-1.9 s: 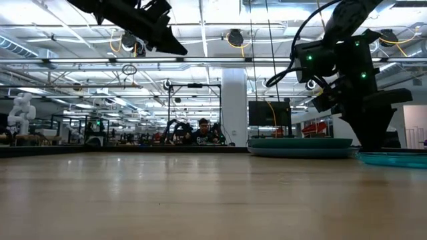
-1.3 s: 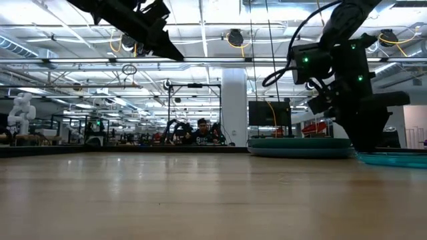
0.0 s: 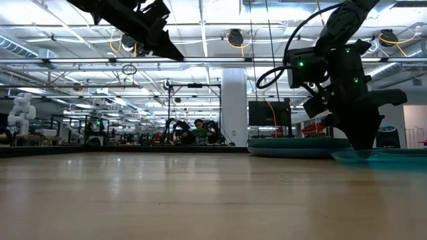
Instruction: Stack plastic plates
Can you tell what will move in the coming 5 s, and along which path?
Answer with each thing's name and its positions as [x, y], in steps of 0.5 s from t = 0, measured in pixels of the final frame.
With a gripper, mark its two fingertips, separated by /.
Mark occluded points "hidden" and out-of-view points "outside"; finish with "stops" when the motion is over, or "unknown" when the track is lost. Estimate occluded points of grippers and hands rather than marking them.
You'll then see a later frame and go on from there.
translucent teal plastic plate: [390, 158] [326, 140] [258, 89] [244, 95] [284, 112] [290, 124] [295, 135] [294, 137] [294, 140] hidden hidden
robot's left gripper: [182, 59]/[183, 58] [182, 59]/[183, 58] [182, 59]/[183, 58] [183, 58]/[184, 57] [182, 59]/[184, 58] [181, 60]/[183, 59] [181, 61]/[182, 60] [181, 62]/[182, 61] [179, 64]/[180, 64] [170, 76]/[171, 74] [171, 40]/[168, 36]
robot's right gripper: [363, 161]/[363, 161] [324, 135]/[324, 135] [265, 86]/[265, 86] [263, 94]/[263, 94] [298, 109]/[298, 109] [312, 128]/[312, 128] [310, 134]/[310, 134] [308, 133]/[312, 135] [307, 132]/[314, 136] [300, 117]/[305, 121] [277, 80]/[278, 85]

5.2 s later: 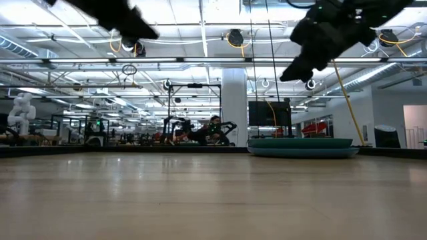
robot's left gripper: [158, 35]/[154, 31] [111, 17]/[106, 13] outside [95, 15]/[90, 11] [105, 60]/[101, 57] [107, 66]/[105, 63] stops
robot's right gripper: [281, 74]/[278, 79] [298, 73]/[292, 76] [322, 68]/[314, 71] [336, 68]/[328, 70] [338, 71]/[330, 73] [341, 68]/[336, 70] [340, 55]/[335, 57] [346, 44]/[340, 47] [343, 57]/[337, 59] stops

